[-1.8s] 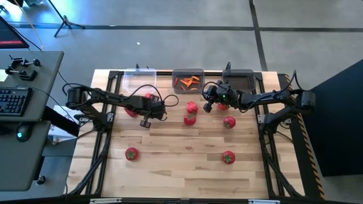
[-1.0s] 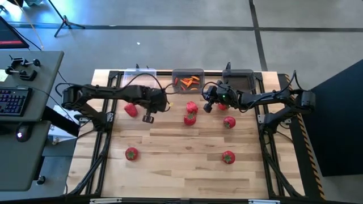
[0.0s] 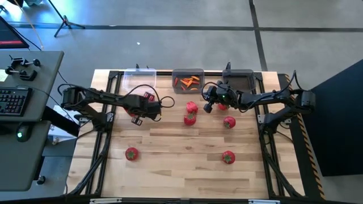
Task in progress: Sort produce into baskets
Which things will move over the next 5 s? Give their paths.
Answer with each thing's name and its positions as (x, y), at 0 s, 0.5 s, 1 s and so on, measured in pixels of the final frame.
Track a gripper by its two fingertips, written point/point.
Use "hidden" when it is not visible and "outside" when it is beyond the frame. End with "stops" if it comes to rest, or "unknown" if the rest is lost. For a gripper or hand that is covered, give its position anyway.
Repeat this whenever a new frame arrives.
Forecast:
red bell pepper: (149, 99) (149, 99) (149, 99) hidden hidden hidden hidden (152, 63) (156, 71) (162, 93) (165, 110)
robot's left gripper: (147, 107)/(145, 109) (146, 107)/(145, 109) (145, 107)/(145, 108) (146, 109)/(146, 109) (150, 94)/(150, 94) (150, 82)/(150, 82) (151, 71)/(151, 71) (154, 62)/(154, 62) (154, 66)/(154, 66) (161, 91)/(161, 91) (165, 109)/(165, 109)

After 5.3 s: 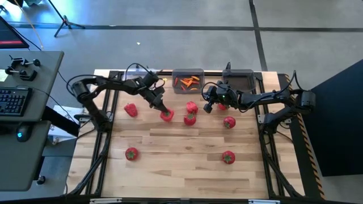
red bell pepper: (167, 114) (167, 114) (169, 112) (171, 110) (171, 109) (172, 109) (169, 103) (163, 92) (155, 80) (150, 71) (154, 72)
robot's left gripper: (167, 112)/(167, 112) (168, 112)/(168, 112) (169, 107)/(169, 108) (170, 106)/(169, 109) (171, 105)/(171, 108) (173, 104)/(173, 106) (173, 103)/(173, 105) (173, 98)/(173, 98) (152, 73)/(152, 73) (149, 68)/(149, 68) (154, 68)/(154, 68)

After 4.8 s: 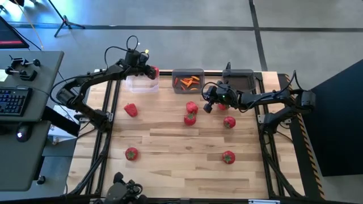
red bell pepper: (153, 72) (157, 72) (159, 71) (162, 73) (163, 75) stops
clear plastic container: (142, 80) (146, 80) (149, 80) (152, 80) stops
robot's left gripper: (153, 68)/(153, 68) (156, 69)/(156, 69) (159, 67)/(159, 67) (162, 69)/(162, 69) (162, 72)/(163, 72) (162, 72)/(164, 73) (158, 68)/(162, 70) (160, 70)/(163, 73) (162, 75)/(165, 79) stops
robot's right gripper: (202, 94)/(202, 94) (202, 94)/(202, 94) (201, 94)/(201, 94) (201, 93)/(201, 93) (201, 93)/(201, 93) (201, 93)/(201, 93) (201, 94)/(202, 92) (206, 100)/(209, 95) (224, 113)/(226, 108) (225, 111)/(228, 108) (226, 109)/(229, 107)

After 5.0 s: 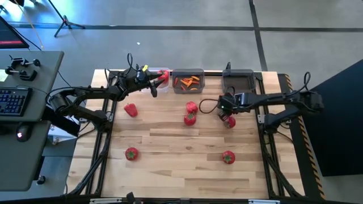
red bell pepper: hidden (223, 103) (213, 102) (215, 115) (216, 120) (216, 121) (217, 121) (217, 121) (215, 120) (204, 112) (183, 97)
robot's left gripper: (163, 75)/(165, 79) (163, 75)/(165, 79) (163, 76)/(165, 80) (167, 82)/(168, 87) (167, 83)/(169, 88) (167, 83)/(169, 88) (167, 83)/(169, 88) (169, 86)/(170, 91) (168, 85)/(169, 89) (166, 83)/(166, 83) (156, 79)/(156, 79)
robot's right gripper: (226, 109)/(229, 107) (226, 108)/(227, 107) (219, 106)/(219, 105) (220, 117)/(220, 117) (222, 122)/(222, 122) (220, 122)/(222, 120) (223, 119)/(224, 115) (218, 121)/(219, 117) (218, 120)/(218, 119) (206, 109)/(206, 109) (185, 91)/(185, 91)

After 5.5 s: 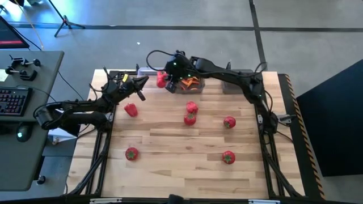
red bell pepper: (163, 81) (162, 80) (161, 81) (159, 82) (157, 82) (154, 82) (151, 81) stops
robot's left gripper: (148, 77)/(148, 77) (149, 77)/(149, 77) (149, 77)/(149, 77) (149, 77)/(149, 77) (149, 79)/(149, 79) (149, 80)/(149, 80) (150, 84)/(150, 84) (152, 86)/(152, 86) (154, 85)/(154, 85) (157, 85)/(157, 85) (151, 81)/(151, 81)
robot's right gripper: (167, 79)/(167, 79) (165, 78)/(165, 78) (166, 79)/(166, 78) (165, 79)/(166, 78) (165, 80)/(166, 76) (165, 82)/(165, 82) (156, 84)/(156, 84) (158, 87)/(158, 87) (180, 90)/(180, 90) (183, 93)/(183, 93) (183, 93)/(183, 93)

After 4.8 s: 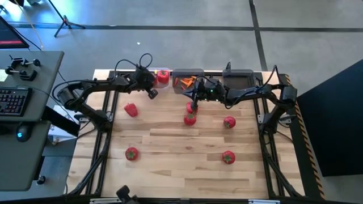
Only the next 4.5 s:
robot's left gripper: (154, 84)/(154, 84) (149, 79)/(149, 79) (146, 80)/(146, 80) (146, 101)/(146, 102) (142, 112)/(140, 118) (139, 109)/(134, 117) (136, 109)/(130, 116) (137, 108)/(130, 114) (133, 107)/(128, 114) (133, 108)/(130, 113)

